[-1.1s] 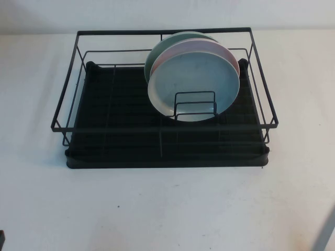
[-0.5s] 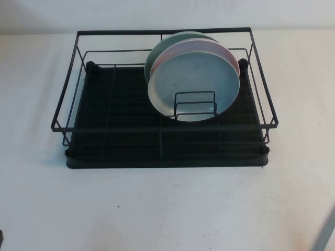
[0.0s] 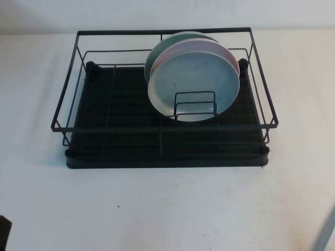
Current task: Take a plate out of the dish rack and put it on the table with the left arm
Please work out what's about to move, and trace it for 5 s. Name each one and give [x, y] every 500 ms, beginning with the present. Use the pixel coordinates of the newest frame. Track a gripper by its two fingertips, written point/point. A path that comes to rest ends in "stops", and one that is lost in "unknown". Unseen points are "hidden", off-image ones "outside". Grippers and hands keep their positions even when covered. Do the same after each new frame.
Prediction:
light blue plate: [194, 86] [194, 86] [194, 86] [194, 86] [194, 86] [194, 86] [196, 86] [197, 86] [197, 86] [210, 49] [222, 11]
robot's left gripper: [1, 225]/[1, 225] outside [11, 204]/[11, 204] [66, 95]/[66, 95] [143, 52]/[154, 79] [174, 46]/[184, 74] [177, 56]/[187, 80] [185, 44]/[196, 69] [184, 52]/[189, 61] [186, 21]/[188, 24] outside

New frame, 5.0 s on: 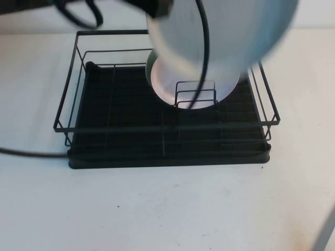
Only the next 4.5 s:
light blue plate: [222, 11] [205, 85] [187, 158] [173, 217] stops
robot's left gripper: outside [165, 182]/[167, 183] [135, 177]/[137, 177] [131, 193]/[143, 195] [110, 135]/[114, 137] [61, 148]/[61, 148] [37, 203]/[37, 203] [1, 217]/[2, 217] outside outside

